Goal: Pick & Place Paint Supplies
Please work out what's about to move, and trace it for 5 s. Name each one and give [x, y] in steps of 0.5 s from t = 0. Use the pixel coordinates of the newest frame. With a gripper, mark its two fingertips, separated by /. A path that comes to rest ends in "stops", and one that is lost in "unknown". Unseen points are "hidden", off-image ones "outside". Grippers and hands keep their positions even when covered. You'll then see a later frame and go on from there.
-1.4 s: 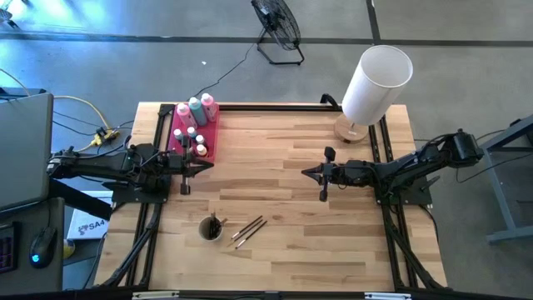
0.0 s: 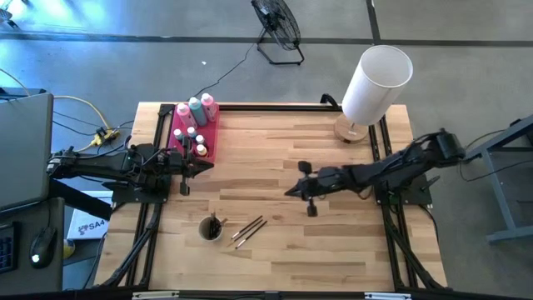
white-tipped paintbrush: [251, 235] [251, 235] [251, 235] [251, 235] [251, 235] [251, 235] [251, 235] [249, 208] [256, 192] [261, 181] [262, 178]
long brown-tipped paintbrush: [245, 233] [245, 233] [245, 233] [245, 233] [245, 233] [245, 233] [245, 233] [245, 208] [251, 193] [255, 184] [255, 184]
short black paintbrush: [247, 227] [247, 227] [247, 227] [247, 227] [247, 227] [247, 227] [247, 227] [247, 207] [254, 191] [258, 181] [258, 183]
robot's right gripper: [285, 194]/[285, 194] [267, 209]/[267, 209] [256, 217]/[256, 216] [254, 217]/[254, 217] [254, 227]/[250, 219] [259, 231]/[254, 218] [259, 224]/[256, 216] [259, 206]/[259, 206] [271, 188]/[271, 187] [273, 187]/[273, 185] [273, 188]/[274, 181]

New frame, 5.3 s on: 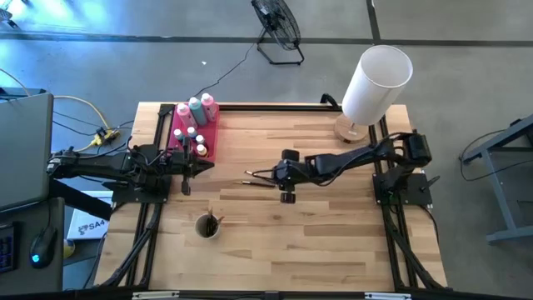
robot's right gripper: [275, 183]/[275, 176] [277, 176]/[278, 172] [261, 169]/[261, 166] [253, 174]/[253, 170] [252, 170]/[252, 167] [257, 171]/[257, 168] [269, 178]/[269, 175] [270, 182]/[271, 179] [275, 175]/[276, 172] stops

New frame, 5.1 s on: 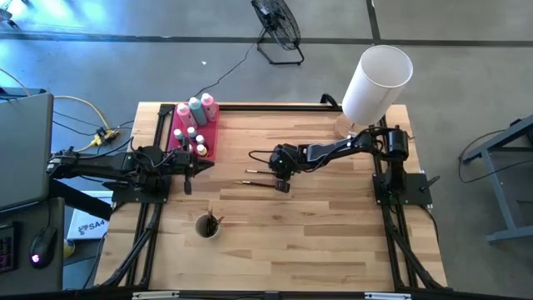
white-tipped paintbrush: [264, 172] [264, 172] [264, 172] [264, 174] [263, 173] [264, 171] [265, 167] [265, 163] stops
robot's left gripper: [215, 164]/[215, 164] [215, 164]/[215, 164] [215, 164]/[215, 164] [215, 164]/[215, 164] [216, 163]/[216, 164] [222, 161]/[222, 162] [229, 161]/[229, 161] [236, 148]/[236, 148] [244, 148]/[244, 150] [249, 150]/[249, 156] [248, 153]/[248, 159]
robot's right gripper: [276, 173]/[276, 170] [276, 173]/[277, 171] [274, 174]/[275, 171] [274, 171]/[274, 165] [287, 171]/[287, 170] [279, 161]/[279, 161] [282, 158]/[282, 158] [282, 160]/[282, 160] stops

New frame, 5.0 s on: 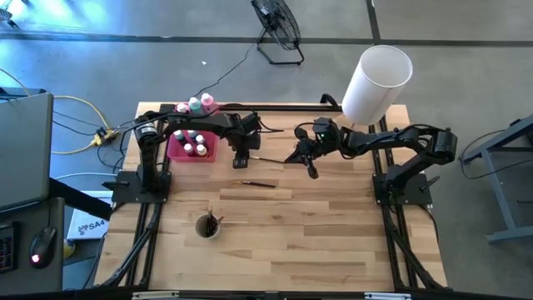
white-tipped paintbrush: [266, 160] [266, 162] [266, 160] [267, 158] [269, 157] [272, 155] [271, 154] [267, 153] [269, 164] [277, 162] [280, 165]
robot's left gripper: [248, 153]/[248, 159] [248, 156]/[248, 161] [247, 155]/[247, 158] [248, 158]/[248, 159] [251, 156]/[251, 156] [252, 148]/[252, 148] [254, 146]/[254, 146] [250, 142]/[250, 142] [253, 147]/[253, 147] [260, 146]/[260, 146] [265, 147]/[265, 147]
robot's right gripper: [285, 162]/[285, 161] [285, 162]/[285, 161] [285, 162]/[285, 162] [285, 162]/[285, 161] [284, 160]/[284, 160] [294, 148]/[294, 148] [300, 156]/[300, 156] [292, 161]/[292, 161] [295, 168]/[295, 168] [285, 162]/[285, 162] [282, 163]/[284, 159]

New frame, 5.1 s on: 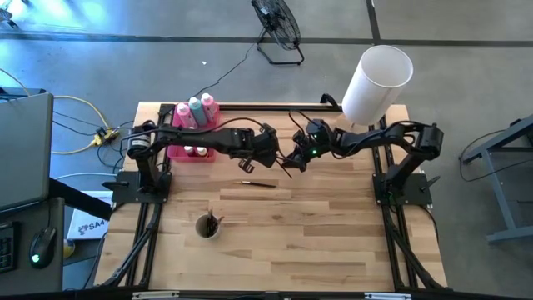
white-tipped paintbrush: [281, 166] [286, 167] [287, 167] [285, 166] [281, 163] [277, 158] [272, 153] [268, 148] [254, 147] [239, 149] [234, 149]
robot's left gripper: [266, 147]/[266, 147] [270, 149]/[270, 149] [272, 149]/[272, 149] [270, 147]/[269, 148] [252, 125]/[252, 131] [239, 135]/[239, 136] [228, 138]/[229, 139] [224, 142]/[224, 142] [224, 141]/[224, 142] [224, 142]/[224, 150] [226, 147]/[226, 154]
robot's right gripper: [282, 165]/[283, 161] [281, 166]/[283, 162] [283, 166]/[284, 164] [285, 169]/[285, 169] [284, 168]/[284, 168] [280, 163]/[280, 163] [273, 157]/[273, 157] [269, 149]/[269, 149] [254, 150]/[254, 150] [235, 154]/[235, 154] [233, 152]/[233, 152]

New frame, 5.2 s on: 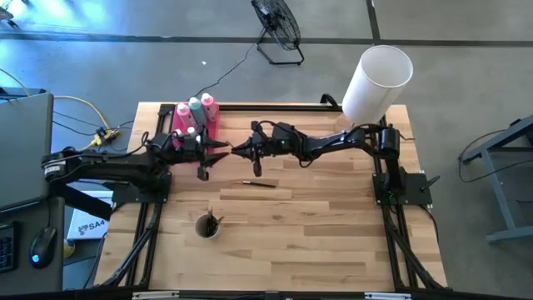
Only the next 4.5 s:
white-tipped paintbrush: [235, 149] [236, 149] [236, 149] [237, 149] [237, 149] [224, 156] [207, 165] [199, 178] [203, 200] [207, 217]
robot's left gripper: [229, 146]/[230, 154] [236, 144]/[236, 152] [234, 141]/[235, 149] [243, 141]/[244, 146] [243, 144]/[243, 145] [236, 139]/[236, 139] [203, 134]/[203, 135] [205, 171]/[204, 171] [209, 195]/[208, 196] [215, 206]/[215, 206]
robot's right gripper: [233, 152]/[233, 152] [233, 153]/[233, 152] [234, 152]/[234, 152] [234, 152]/[234, 152] [234, 153]/[234, 152] [243, 151]/[244, 139] [268, 146]/[268, 143] [274, 148]/[274, 148] [270, 152]/[270, 152] [269, 150]/[269, 150]

